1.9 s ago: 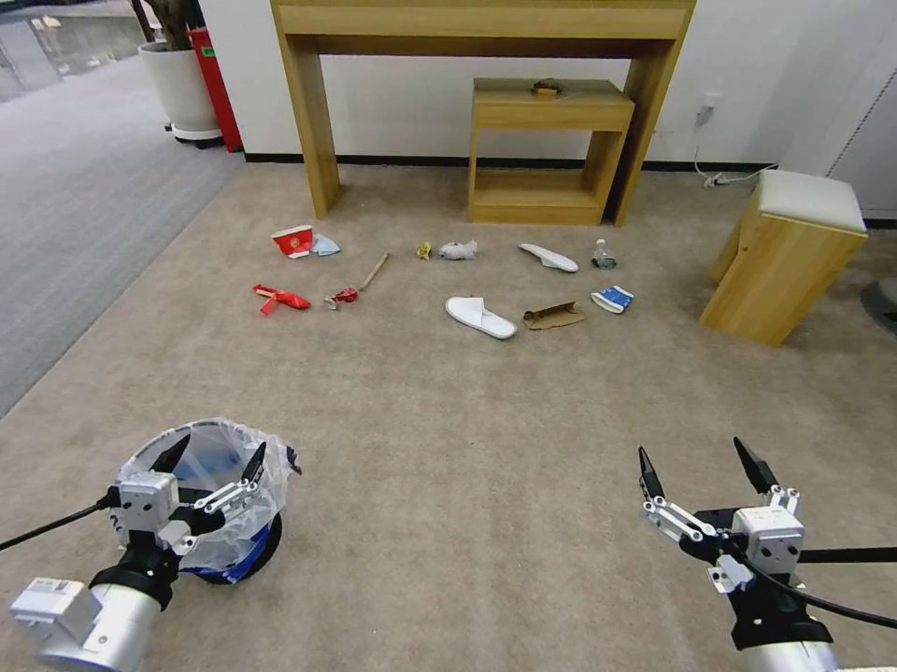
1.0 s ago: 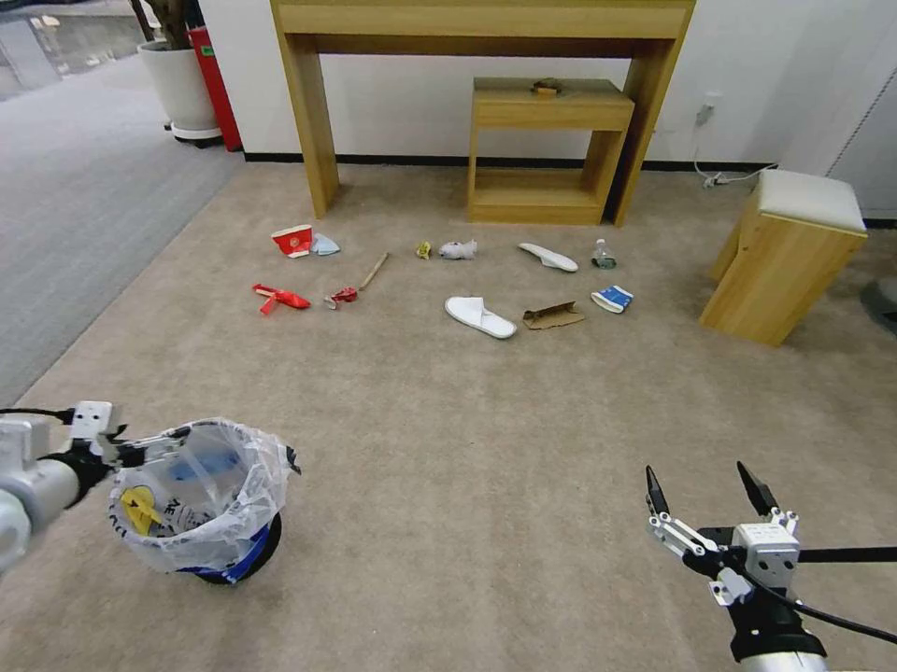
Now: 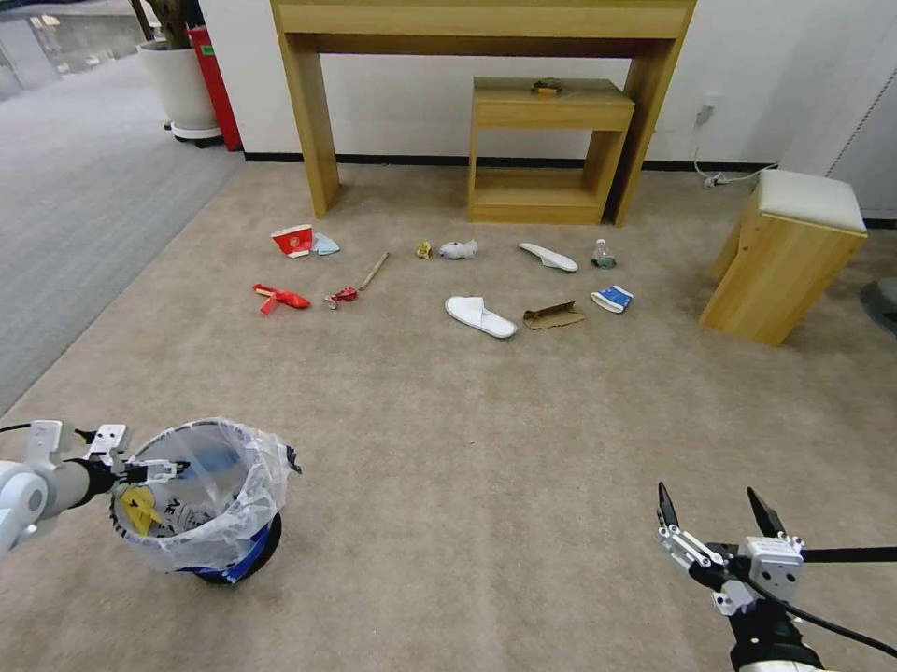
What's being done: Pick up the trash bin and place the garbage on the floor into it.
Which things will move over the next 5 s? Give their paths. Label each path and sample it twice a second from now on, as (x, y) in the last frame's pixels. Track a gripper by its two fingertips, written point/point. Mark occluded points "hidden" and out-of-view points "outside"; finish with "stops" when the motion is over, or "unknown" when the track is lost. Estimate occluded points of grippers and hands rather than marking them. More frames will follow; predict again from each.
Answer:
blue trash bin with plastic liner: (205, 500) (205, 500) (207, 501) (217, 510) (247, 484) (265, 518) (283, 552) (286, 504) (289, 505) stops
long red wrapper: (280, 298) (280, 298) (280, 298) (280, 298) (280, 298) (280, 298) (280, 298) (280, 298) (282, 304) (308, 328) (335, 352)
crushed red can: (342, 297) (342, 297) (342, 297) (342, 297) (342, 297) (342, 297) (342, 297) (342, 297) (343, 302) (375, 327) (406, 351)
wooden stick: (374, 272) (374, 272) (374, 272) (374, 272) (374, 272) (374, 272) (374, 272) (374, 272) (377, 276) (407, 296) (437, 315)
white slipper: (481, 316) (481, 316) (481, 316) (481, 316) (481, 316) (481, 316) (481, 316) (481, 316) (485, 322) (528, 349) (570, 375)
robot's left gripper: (135, 467)/(188, 467) (136, 476)/(182, 478) (150, 478)/(169, 480) (164, 484)/(164, 484) (186, 468)/(186, 468) (215, 549)/(215, 549) (210, 575)/(210, 575) (212, 537)/(213, 537) (218, 530)/(218, 529) stops
robot's right gripper: (751, 493)/(662, 487) (749, 493)/(662, 485) (752, 492)/(665, 483) (755, 490)/(667, 481) (759, 490)/(670, 480) (756, 498)/(669, 487) (744, 495)/(659, 486) (739, 474)/(654, 468) (744, 459)/(658, 450) stops

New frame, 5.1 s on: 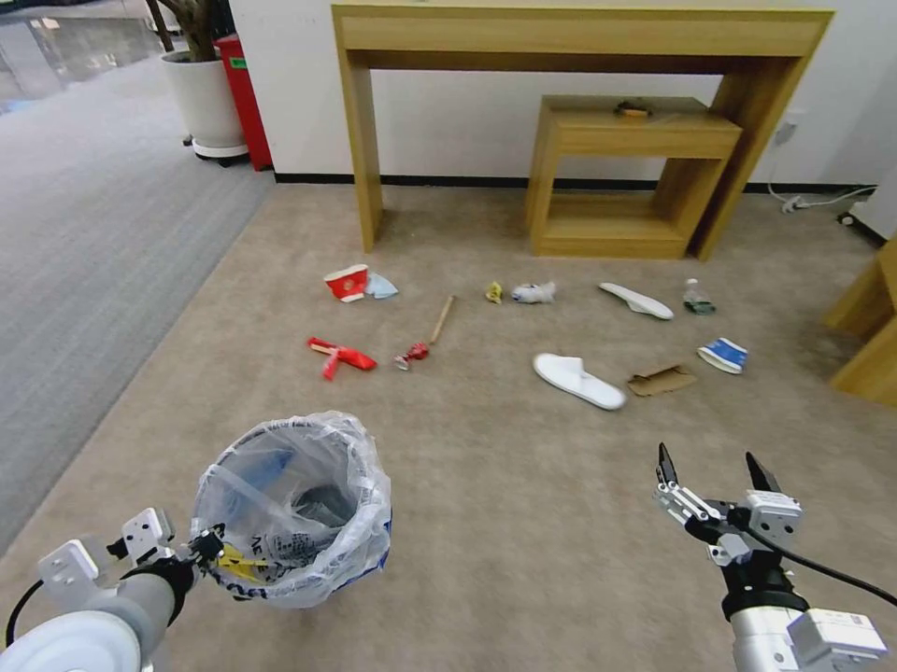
blue trash bin with plastic liner: (293, 510) (294, 510) (294, 510) (294, 508) (294, 506) (290, 497) (260, 492) (217, 487) (214, 494) (221, 491) (231, 487)
long red wrapper: (341, 357) (380, 385) (416, 416) (434, 459) (444, 491) stops
crushed red can: (412, 356) (457, 384) (499, 414) (525, 458) (540, 491) (540, 491) (540, 491) (540, 491) (540, 491) (540, 491) hidden
wooden stick: (443, 319) (485, 342) (523, 367) (547, 401) (562, 427) stops
white slipper: (579, 381) (639, 413) (697, 448) (743, 498) (774, 533) stops
robot's left gripper: (223, 530)/(223, 530) (223, 531)/(223, 531) (224, 530)/(224, 529) (225, 531)/(225, 531) (226, 530)/(226, 530) (223, 516)/(224, 516) (202, 511)/(203, 511) (145, 519)/(146, 519) (148, 524)/(148, 524) (155, 520)/(155, 519) (165, 514)/(165, 514)
robot's right gripper: (750, 457)/(663, 447) (754, 458)/(667, 446) (753, 459)/(668, 446) (748, 461)/(663, 449) (724, 464)/(647, 456) (632, 443)/(578, 451) (518, 458)/(484, 483) (453, 469)/(424, 498) (465, 475)/(435, 503) (472, 478)/(447, 501) (470, 480)/(449, 498)

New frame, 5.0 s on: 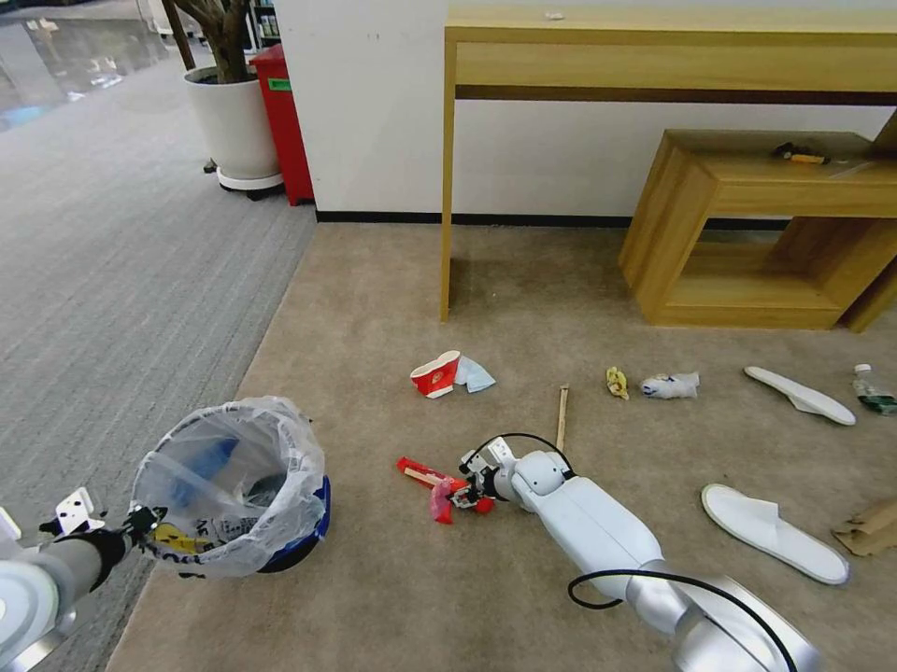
blue trash bin with plastic liner: (231, 487) (236, 484) (256, 483) (285, 483) (315, 483) (327, 484) (312, 477) (279, 475) (288, 478) (296, 480) (300, 480)
long red wrapper: (444, 489) (448, 484) (409, 458) (340, 419) (271, 380) (263, 391) (325, 471) (295, 467) (303, 469) (311, 472) (314, 472)
crushed red can: hidden hidden hidden hidden hidden hidden hidden (540, 491) (540, 491) (540, 491) (532, 468)
robot's left gripper: (165, 514)/(165, 514) (170, 510)/(171, 510) (185, 503)/(186, 502) (202, 492)/(202, 492) (252, 483)/(252, 483) (265, 473)/(266, 473) (245, 473)/(245, 473) (218, 477)/(218, 476) (231, 482)/(231, 482) stops
robot's right gripper: (470, 480)/(449, 498) (460, 487)/(454, 493) (450, 450)/(446, 453) (416, 316)/(412, 319) (268, 346)/(264, 349) (283, 392)/(273, 402) (326, 356)/(286, 387) (517, 397)/(472, 404) (571, 498)/(527, 483) (551, 502)/(509, 488) (535, 501)/(510, 493)

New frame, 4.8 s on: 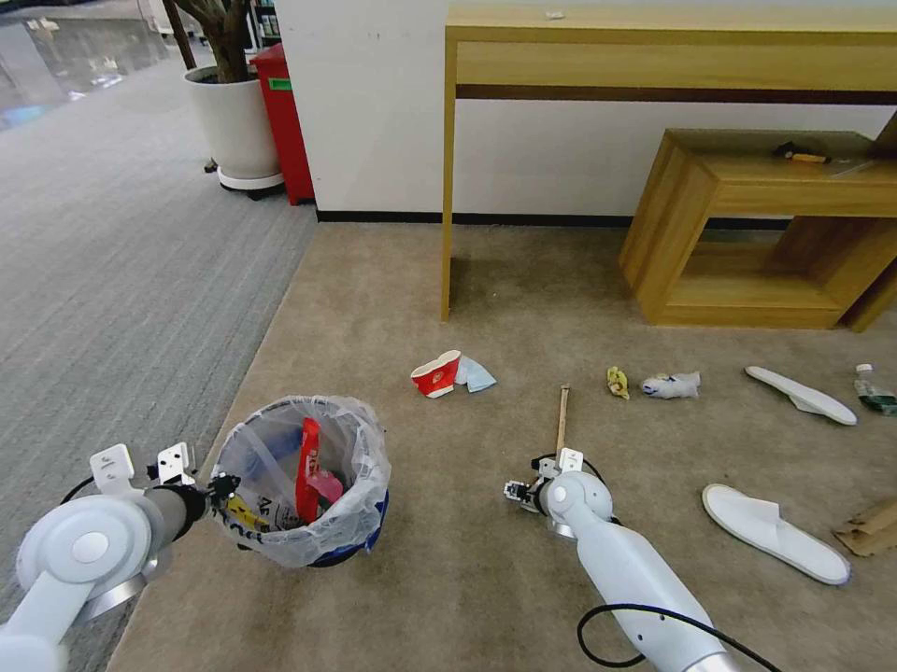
blue trash bin with plastic liner: (301, 482) (297, 478) (293, 475) (300, 472) (309, 473) (315, 479) (320, 481) (325, 483) (326, 488) stops
long red wrapper: (315, 473) (313, 470) (310, 466) (316, 462) (325, 461) (331, 465) (335, 466) (339, 468) stops
crushed red can: (540, 491) (521, 434) (502, 377) (505, 381) (505, 381) (508, 388) (517, 405) (527, 423) stops
wooden stick: (562, 427) (562, 427) (562, 427) (562, 427) (562, 427) (567, 435) (579, 456) (593, 476) (591, 475) (589, 475) (584, 475)
white slipper: (774, 533) (774, 533) (774, 533) (774, 533) (774, 533) (784, 546) (810, 577) (837, 609) stops
robot's left gripper: (238, 483)/(238, 483) (235, 482)/(235, 482) (232, 477)/(232, 476) (244, 468)/(244, 468) (247, 473)/(247, 473) (254, 476)/(254, 476) (257, 475)/(257, 475) (261, 477)/(261, 477) (261, 483)/(261, 483) stops
robot's right gripper: (543, 500)/(508, 489) (531, 502)/(512, 496) (522, 497)/(522, 497) (543, 425)/(540, 425) (600, 415)/(568, 418) (651, 433)/(594, 434) (649, 437)/(592, 437) (649, 457)/(595, 452) (637, 496)/(590, 488) (604, 494)/(563, 487) (589, 493)/(568, 489)

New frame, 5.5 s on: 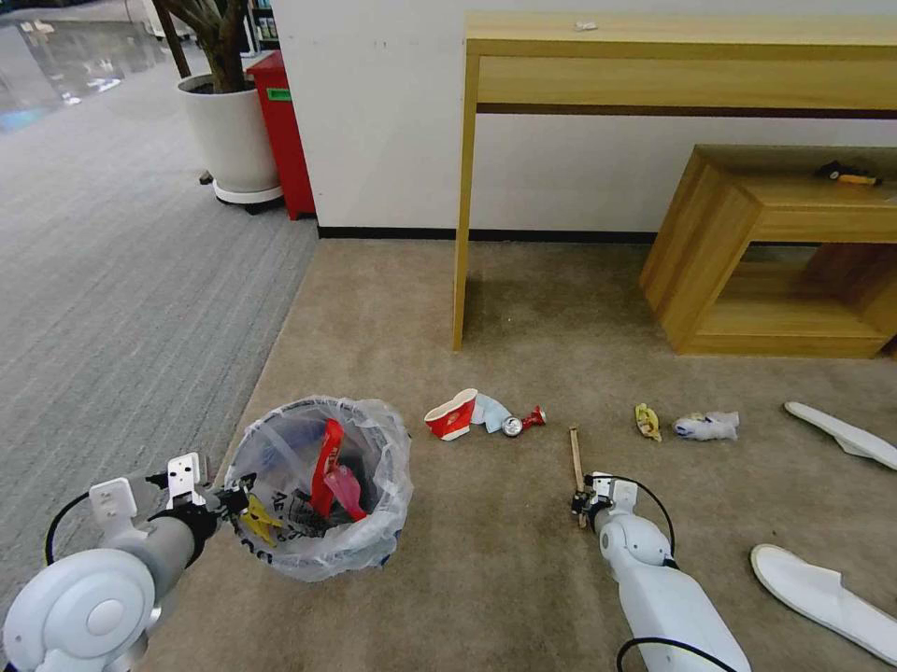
blue trash bin with plastic liner: (318, 489) (317, 487) (320, 486) (330, 489) (324, 490) (325, 494) (329, 498) (332, 496) (332, 496) (315, 499) (271, 538)
long red wrapper: (335, 472) (331, 473) (331, 474) (341, 477) (334, 476) (334, 478) (339, 480) (341, 478) (342, 477) (327, 482) (285, 518)
crushed red can: (524, 421) (524, 421) (524, 421) (524, 421) (524, 421) (519, 421) (502, 419) (427, 418) (385, 417) (378, 417) (377, 417)
wooden stick: (579, 476) (494, 355) (396, 273) (278, 354) (296, 458) (305, 503) (308, 506) (312, 504) (313, 504) (296, 508) (251, 547)
white slipper: (833, 606) (833, 606) (833, 606) (833, 606) (833, 606) (826, 606) (806, 605) (696, 601) (635, 600) (625, 600) (619, 586)
robot's left gripper: (254, 479)/(254, 479) (249, 478)/(250, 478) (255, 480)/(255, 480) (268, 481)/(268, 481) (265, 474)/(265, 474) (260, 491)/(260, 491) (266, 489)/(267, 489) (268, 488)/(269, 488) (269, 486)/(269, 486) (267, 485)/(268, 485) (208, 526)/(208, 526)
robot's right gripper: (580, 496)/(580, 496) (575, 400)/(575, 400) (397, 300)/(397, 300) (308, 385)/(306, 387) (343, 422)/(312, 446) (519, 382)/(467, 400) (621, 431)/(568, 444) (625, 473)/(574, 488) (630, 538)/(584, 553) (620, 559)/(590, 566) (612, 555)/(608, 556)

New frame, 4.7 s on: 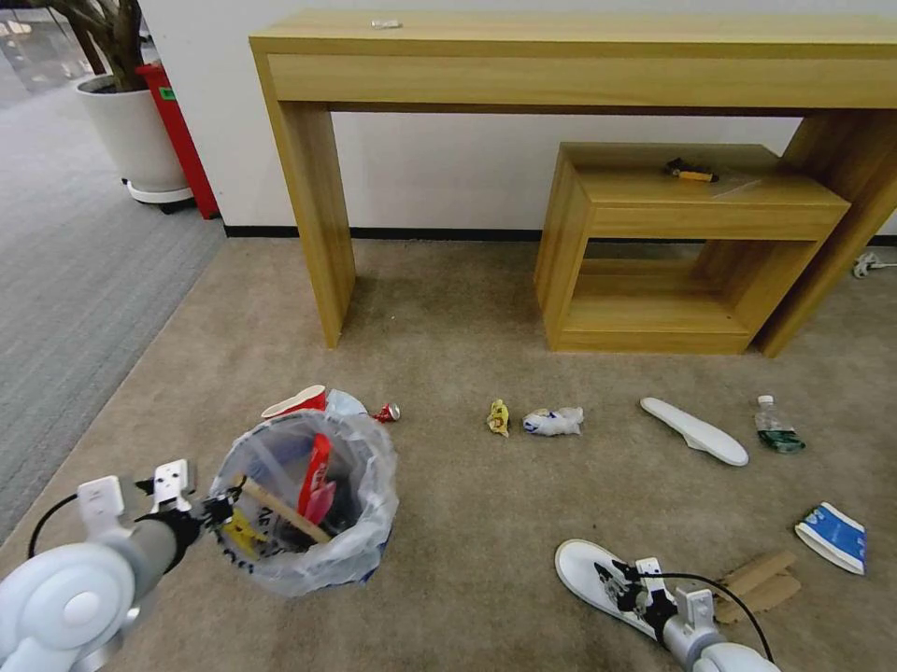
blue trash bin with plastic liner: (304, 501) (260, 551) (265, 557) (282, 532) (289, 554) (290, 549) (289, 548) (286, 557) (286, 569) (292, 572) (296, 574)
long red wrapper: (317, 484) (276, 530) (280, 535) (296, 514) (304, 532) (304, 530) (302, 530) (299, 535) (297, 542) (302, 546) (306, 549)
crushed red can: (377, 417) (377, 417) (377, 417) hidden hidden (377, 417) (377, 417) (370, 416) (332, 414) (289, 412) (287, 412)
wooden stick: (285, 511) (241, 560) (245, 566) (264, 540) (272, 556) (273, 553) (272, 555) (272, 557) hidden hidden hidden
white slipper: (622, 599) (603, 552) (528, 409) (318, 389) (209, 468) (257, 490) (265, 499) (263, 514) (266, 537) (276, 546) (279, 547)
robot's left gripper: (251, 487)/(252, 487) (186, 548)/(187, 547) (196, 549)/(196, 549) (216, 527)/(216, 527) (224, 542)/(224, 542) (225, 541)/(225, 541) (221, 543)/(222, 543) (219, 557)/(219, 557) (221, 558)/(221, 557) (227, 564)/(227, 564) (232, 566)/(233, 565)
robot's right gripper: (616, 563)/(596, 567) (611, 524)/(611, 524) (524, 373)/(524, 373) (299, 352)/(299, 352) (192, 428)/(192, 429) (257, 435)/(240, 453) (421, 382)/(380, 411) (564, 422)/(515, 443) (615, 442)/(564, 460) (663, 526)/(610, 526) (671, 586)/(622, 558)

